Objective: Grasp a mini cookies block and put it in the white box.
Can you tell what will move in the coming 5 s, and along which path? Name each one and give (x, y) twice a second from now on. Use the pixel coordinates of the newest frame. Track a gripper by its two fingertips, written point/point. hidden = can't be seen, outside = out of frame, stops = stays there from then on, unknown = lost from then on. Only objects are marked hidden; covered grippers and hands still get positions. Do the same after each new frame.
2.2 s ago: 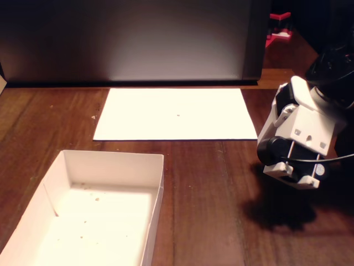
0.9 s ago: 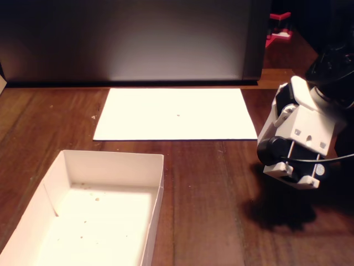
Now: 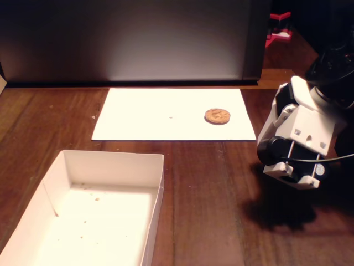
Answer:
gripper: (270, 170)/(269, 170) (270, 170)/(269, 170) (270, 170)/(269, 170) (270, 170)/(269, 170) (243, 157)/(243, 157) (232, 114)/(230, 112) (218, 76)/(213, 72) (225, 89)/(220, 86) (219, 92)/(202, 82) (223, 112)/(200, 101) (222, 117)/(199, 106)

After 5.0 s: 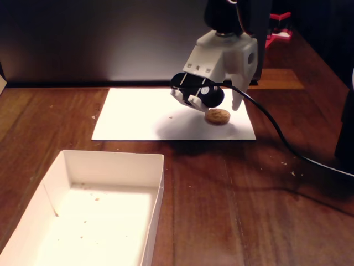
mini chocolate chip cookie: (217, 116) (217, 116) (217, 116) (217, 116) (217, 116) (218, 117) (218, 117) (216, 116) (212, 105) (205, 61) (183, 47)
gripper: (222, 117)/(199, 106) (220, 123)/(197, 112) (215, 123)/(192, 111) (220, 126)/(196, 115) (224, 130)/(200, 119) (221, 131)/(197, 119) (220, 132)/(198, 121) (219, 132)/(202, 123) (215, 126)/(198, 117) (205, 84)/(186, 73) (186, 55)/(164, 41)

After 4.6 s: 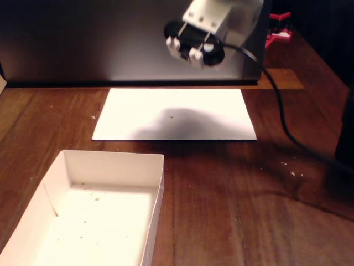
mini chocolate chip cookie: (204, 51) (178, 46) (151, 45) (116, 103) (105, 162) (91, 198) (70, 224) stops
gripper: (203, 75)/(184, 62) (181, 56)/(158, 42) (152, 64)/(122, 48) (112, 118)/(77, 102) (108, 193)/(71, 184) (112, 202)/(72, 193) (112, 202)/(86, 196) (136, 155)/(136, 155) (163, 68)/(163, 68) (210, 75)/(210, 75) (244, 111)/(244, 111)

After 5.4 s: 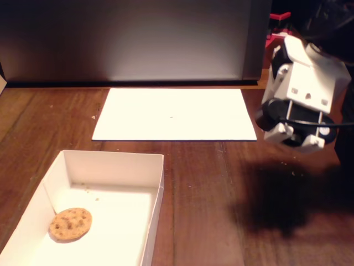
gripper: (261, 139)/(261, 139) (263, 155)/(262, 155) (268, 166)/(268, 166) stops

